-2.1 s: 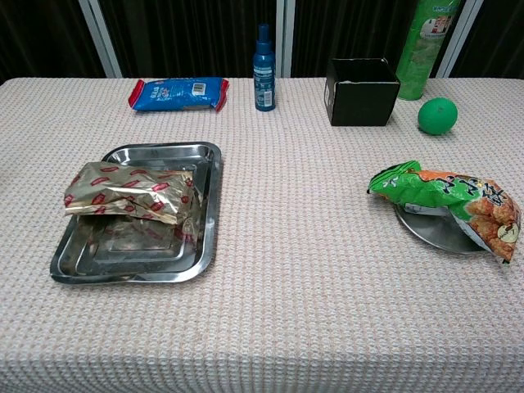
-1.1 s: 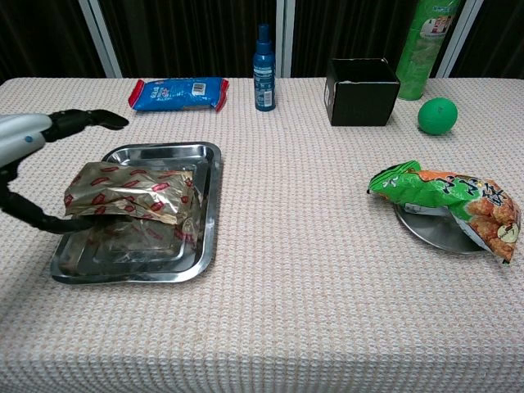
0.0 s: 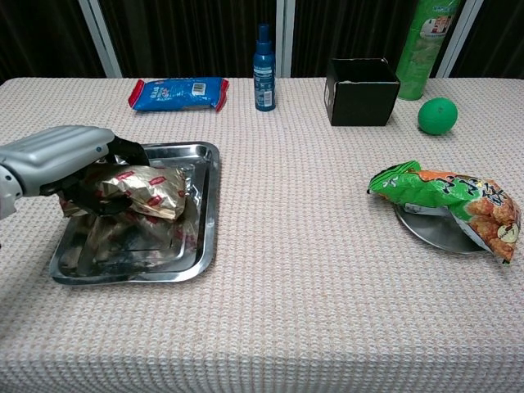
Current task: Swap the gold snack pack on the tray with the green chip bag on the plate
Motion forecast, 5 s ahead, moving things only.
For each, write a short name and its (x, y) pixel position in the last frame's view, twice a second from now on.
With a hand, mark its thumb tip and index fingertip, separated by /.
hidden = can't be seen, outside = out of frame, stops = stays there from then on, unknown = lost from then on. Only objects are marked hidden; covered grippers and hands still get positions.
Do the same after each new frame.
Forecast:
gold snack pack: (125, 191) (181, 143) (277, 129) (287, 149) stops
green chip bag: (453, 201) (453, 201) (453, 201) (453, 201) (453, 201) (453, 201) (452, 195) (426, 167) (321, 184) (294, 240) (294, 241)
left robot hand: (131, 201)/(147, 166) (188, 153)/(201, 117) (280, 138)/(294, 104) (264, 147)/(296, 84) (153, 140)/(176, 69) outside outside outside outside outside outside
right robot hand: outside outside outside outside outside (464, 227)/(458, 133) (458, 214)/(436, 143) (430, 176)/(407, 131) (325, 187)/(293, 132) (309, 203)/(264, 104) (299, 141)/(278, 51)

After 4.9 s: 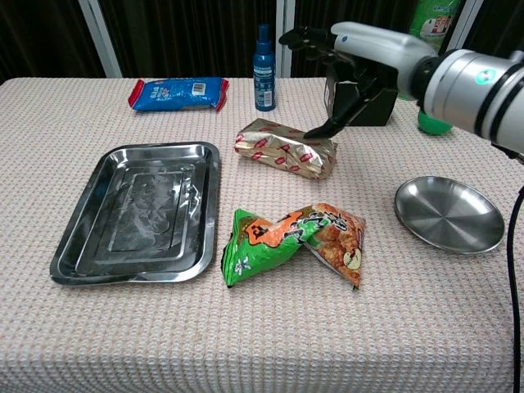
gold snack pack: (287, 149) (287, 149) (289, 141) (360, 105) (451, 165) (453, 201) stops
green chip bag: (294, 241) (294, 241) (294, 241) (294, 241) (294, 241) (294, 241) (294, 241) (294, 241) (294, 241) (283, 226) (225, 182)
left robot hand: outside outside outside outside outside outside (30, 242)/(75, 131) (221, 255)/(273, 145) (271, 269)/(312, 182) (283, 243)/(300, 193) (232, 186)/(244, 138)
right robot hand: (304, 136)/(279, 40) (282, 164)/(275, 93) (290, 151)/(286, 115) (357, 115)/(348, 75) (447, 174)/(431, 133) (451, 204)/(419, 105) outside outside outside outside outside

